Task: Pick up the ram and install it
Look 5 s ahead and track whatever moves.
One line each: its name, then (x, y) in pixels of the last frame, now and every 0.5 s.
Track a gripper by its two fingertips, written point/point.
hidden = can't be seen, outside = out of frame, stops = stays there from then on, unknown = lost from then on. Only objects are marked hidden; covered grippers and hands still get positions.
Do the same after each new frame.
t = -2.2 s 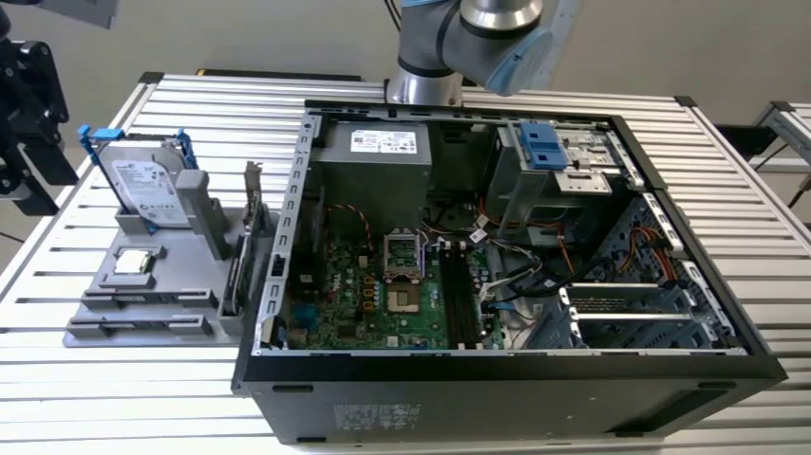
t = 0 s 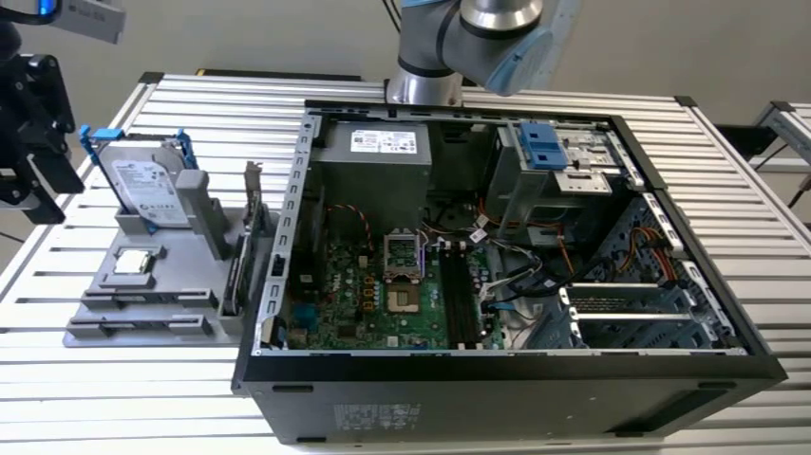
gripper: (77, 158)/(30, 232) (78, 160)/(31, 234) (79, 162)/(33, 236) (80, 163)/(34, 237) (81, 165)/(35, 238) (82, 166)/(36, 240) (83, 167)/(37, 241) (84, 168)/(39, 242) stops

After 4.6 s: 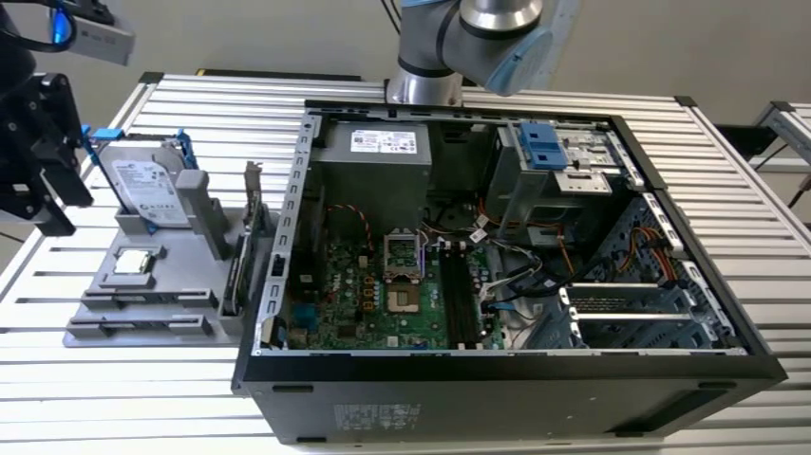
gripper: (85, 171)/(41, 245) (86, 173)/(43, 246) (87, 174)/(44, 248) (88, 175)/(45, 249) (89, 177)/(46, 250) (90, 178)/(47, 251) (91, 180)/(48, 253) (91, 181)/(50, 254) (94, 185)/(53, 258) stops

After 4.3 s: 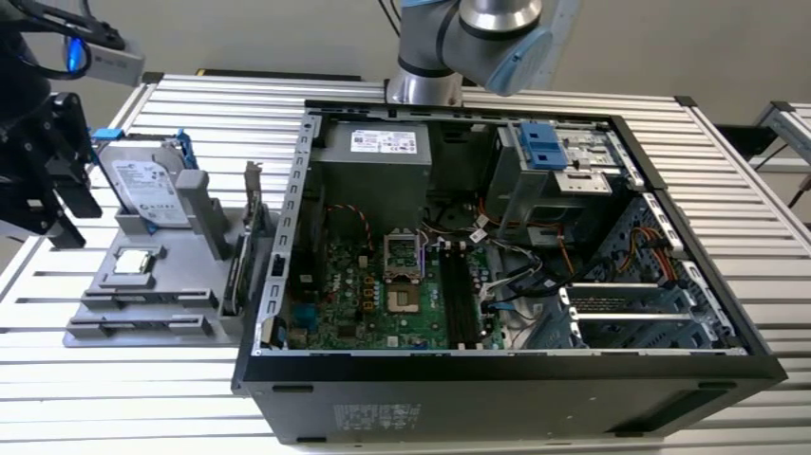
gripper: (94, 185)/(53, 258) (95, 186)/(54, 259) (95, 187)/(55, 260) (96, 188)/(56, 261) (96, 188)/(56, 261) (97, 190)/(57, 263) (98, 190)/(58, 263) (99, 192)/(59, 265) (101, 195)/(62, 267) stops

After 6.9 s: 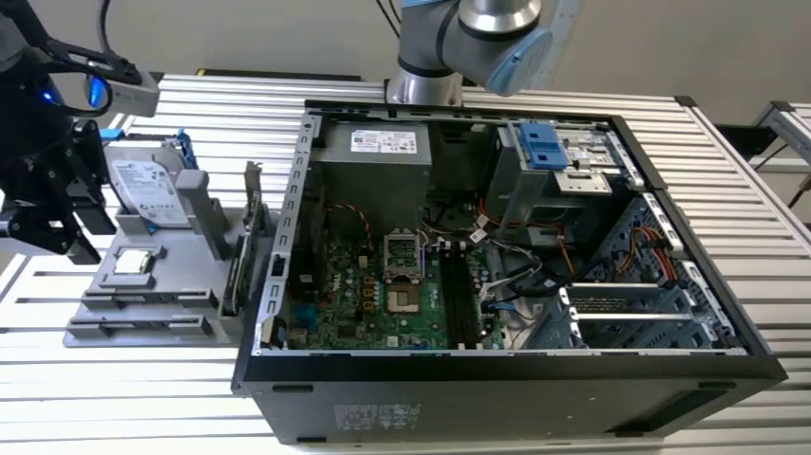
gripper: (108, 204)/(71, 275) (109, 205)/(72, 277) (110, 207)/(74, 278) (112, 208)/(75, 279) (113, 210)/(76, 280) (115, 212)/(78, 282) (116, 214)/(80, 284) (118, 216)/(82, 286) (120, 219)/(85, 288) stops

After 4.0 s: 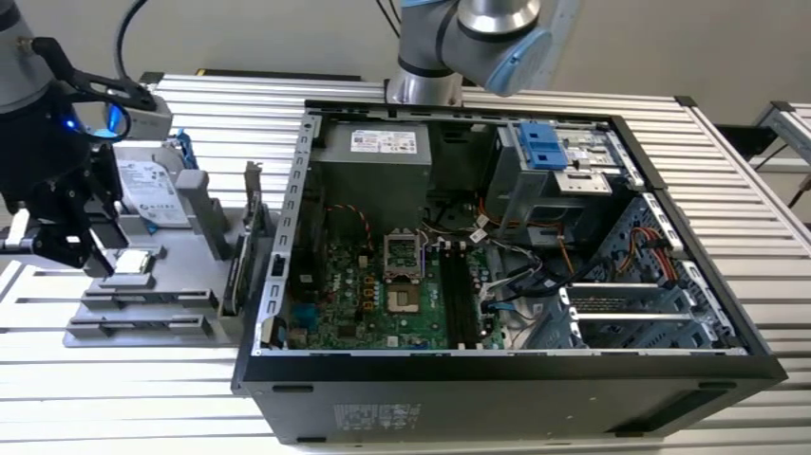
gripper: (120, 219)/(85, 288) (122, 221)/(88, 290) (124, 223)/(90, 291) (126, 225)/(92, 293) (128, 227)/(94, 295) (130, 229)/(96, 296) (131, 231)/(98, 297) stops

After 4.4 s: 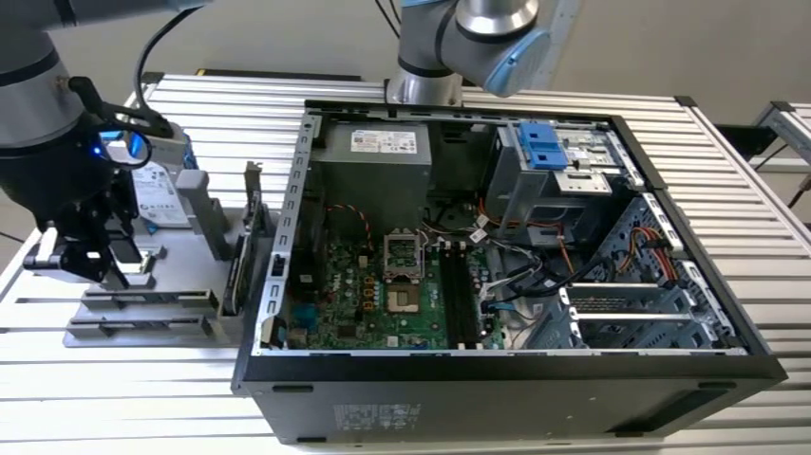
gripper: (135, 236)/(102, 301) (135, 236)/(102, 301) (135, 237)/(103, 302) (136, 238)/(104, 304) (138, 240)/(106, 305) (139, 242)/(107, 307) (140, 244)/(109, 308) (141, 245)/(110, 309) stops

